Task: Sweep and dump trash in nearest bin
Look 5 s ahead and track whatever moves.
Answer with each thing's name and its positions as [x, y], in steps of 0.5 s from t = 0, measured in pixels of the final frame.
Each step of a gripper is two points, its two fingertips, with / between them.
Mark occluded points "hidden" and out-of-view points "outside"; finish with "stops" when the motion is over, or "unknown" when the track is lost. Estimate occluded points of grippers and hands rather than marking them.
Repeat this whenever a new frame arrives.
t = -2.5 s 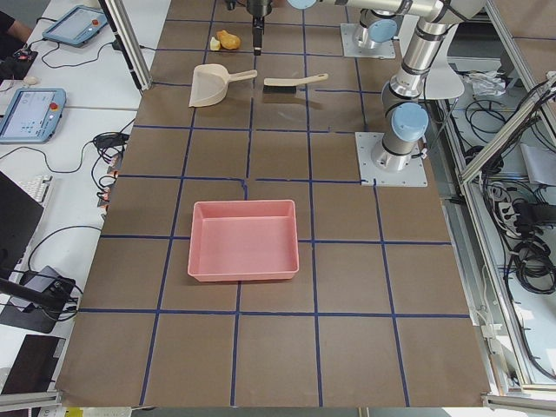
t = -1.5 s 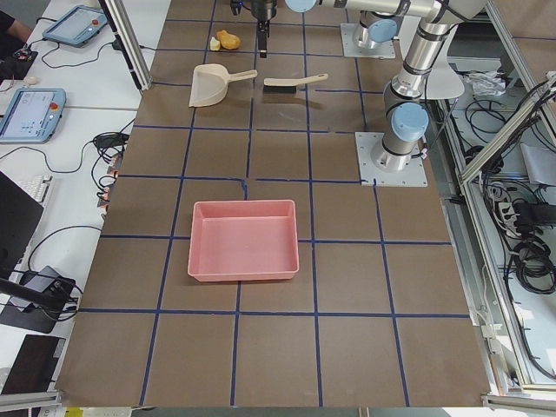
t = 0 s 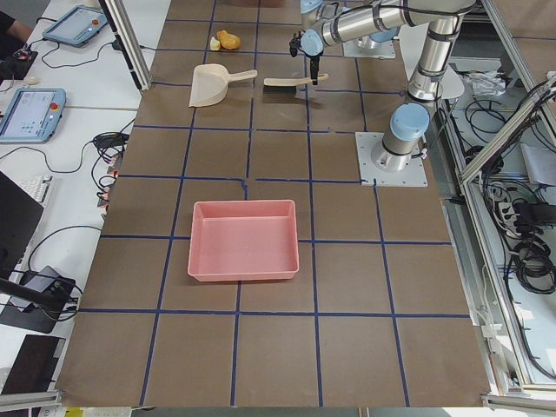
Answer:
beige hand brush with black bristles: [288, 84] [288, 84] [287, 82] [287, 77] [286, 72] [280, 64] [264, 54] [256, 52] [247, 49] [238, 47] [230, 44]
robot's left gripper: [316, 85]/[317, 72] [316, 84]/[318, 73] [317, 83]/[317, 76] [316, 79]/[316, 76] [318, 73]/[318, 70] [313, 61]/[313, 58] [299, 51]/[298, 47] [293, 53]/[293, 49] [288, 54]/[289, 51] [274, 53]/[275, 49] [267, 50]/[268, 46]
robot's right gripper: outside outside outside outside outside outside [259, 8]/outside [248, 40]/[248, 28] [246, 67]/[245, 55] [247, 82]/[246, 69] [249, 83]/[249, 71]

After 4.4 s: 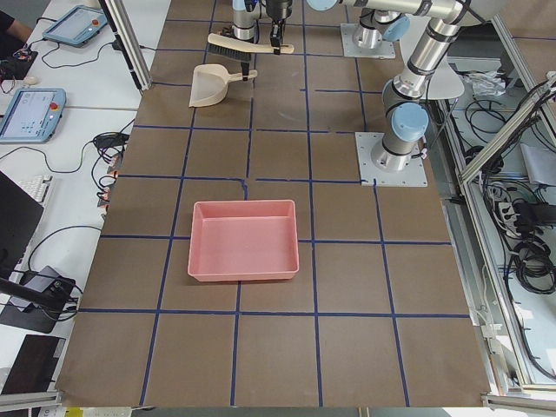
beige dustpan: [214, 83] [214, 83] [214, 83] [214, 83] [214, 83] [212, 80] [208, 66] [211, 45] [217, 20] [221, 10] [225, 3]
robot's left gripper: [277, 54]/[278, 50] [266, 49]/[268, 45] [268, 52]/[269, 48] [268, 50]/[269, 46] [270, 50]/[271, 46] [273, 53]/[274, 49] [277, 54]/[279, 50] [281, 55]/[282, 51] [279, 56]/[280, 52] [274, 53]/[275, 49] [262, 49]/[263, 45]
robot's right gripper: [246, 81]/[245, 68] [249, 83]/[249, 71] [249, 83]/[249, 72] [249, 83]/[249, 73] [249, 80]/[249, 74] [247, 76]/[247, 71] [244, 59]/[243, 55] [245, 29]/[242, 25] outside outside outside

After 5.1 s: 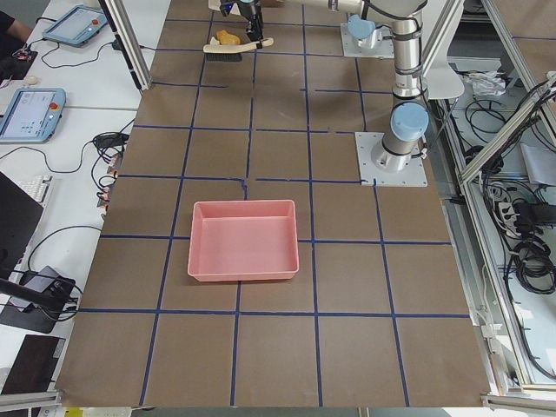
beige hand brush with black bristles: [231, 50] [230, 51] [229, 52] [228, 52] [231, 50] [233, 48] [234, 46] [234, 45] [233, 44] [232, 42] [230, 38]
beige dustpan: [225, 3] [226, 7] [226, 12] [227, 16] stops

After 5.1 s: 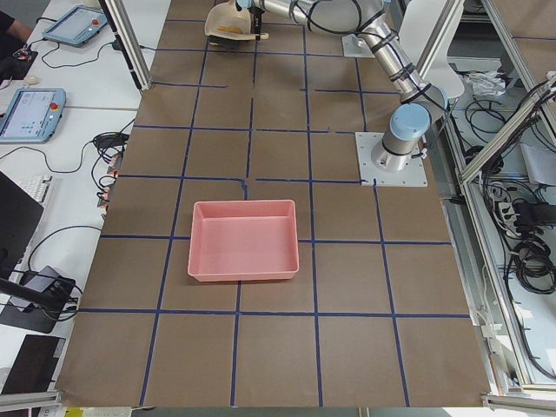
beige hand brush with black bristles: [230, 37] [235, 28] [240, 19] [242, 11] [236, 9] [236, 23] [236, 38] [238, 38] [240, 33] [243, 28] [248, 32]
orange bread piece: [232, 32] [234, 27] [236, 23] [238, 19] stops
pale yellow chunk: hidden hidden hidden [222, 40] [222, 40] hidden hidden hidden hidden [227, 15] [227, 15]
robot's left gripper: [258, 40]/[259, 38] [260, 36]/[261, 34] [262, 33]/[265, 31] [263, 20]/[266, 18] [256, 20]/[258, 18] [257, 35]/[257, 32] [263, 40]/[263, 38] [262, 37]/[263, 34] [263, 34]/[265, 32] [264, 34]/[266, 31] [269, 35]/[271, 33]

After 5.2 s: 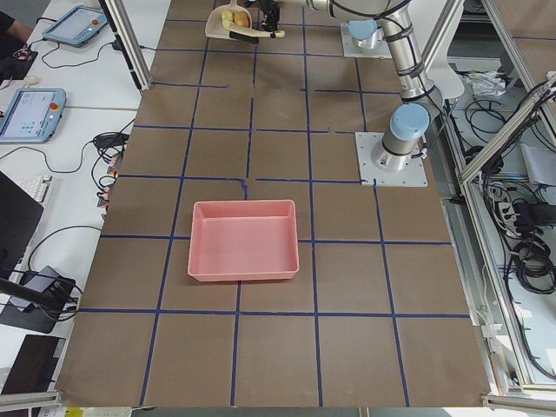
beige hand brush with black bristles: [250, 34] [265, 54] [280, 74] [281, 78] [279, 79] stops
beige dustpan: [228, 21] [228, 12] [228, 3] hidden hidden hidden hidden hidden hidden hidden hidden
orange bread piece: [241, 19] [241, 10] [242, 2] hidden hidden hidden hidden hidden hidden hidden hidden
yellow sponge piece: [228, 23] [230, 13] [232, 3] hidden hidden hidden hidden hidden hidden hidden hidden
robot's left gripper: [274, 38]/[276, 35] [299, 58]/[300, 55] [312, 73]/[312, 70] [312, 76]/[312, 73] [307, 76]/[307, 73] [307, 77]/[307, 74] [306, 79]/[306, 76] [306, 82]/[306, 73] [304, 80]/[304, 70] [284, 69]/[285, 54] [260, 61]/[263, 45]

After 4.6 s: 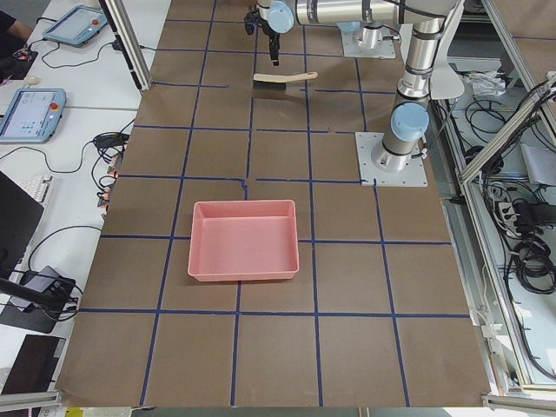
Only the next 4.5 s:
beige dustpan: hidden hidden hidden hidden [211, 1] [204, 8] [203, 28] [202, 49] [202, 68] [205, 75]
robot's left gripper: [277, 65]/[278, 50] [259, 62]/[262, 46] [260, 65]/[263, 49] [262, 60]/[264, 45] stops
robot's right gripper: outside outside outside outside outside outside [242, 10]/[239, 6] [241, 41]/[239, 37] [238, 59]/[237, 54] [240, 69]/[240, 64]

